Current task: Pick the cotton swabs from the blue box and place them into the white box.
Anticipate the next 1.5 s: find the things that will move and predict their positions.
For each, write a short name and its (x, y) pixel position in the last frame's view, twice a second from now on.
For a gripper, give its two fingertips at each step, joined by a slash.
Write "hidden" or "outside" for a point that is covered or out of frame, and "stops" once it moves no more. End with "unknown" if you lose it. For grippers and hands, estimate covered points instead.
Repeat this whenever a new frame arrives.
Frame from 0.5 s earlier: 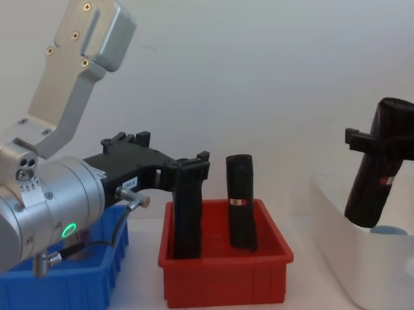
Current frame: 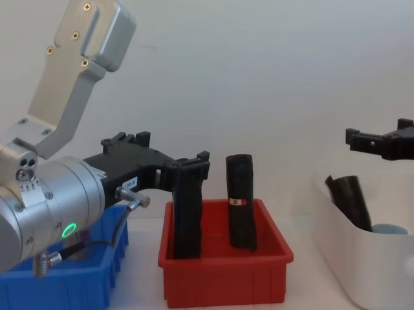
right gripper: (350, 140)/(402, 131) (352, 133)/(404, 124) (354, 128)/(406, 119) (354, 127)/(406, 118)

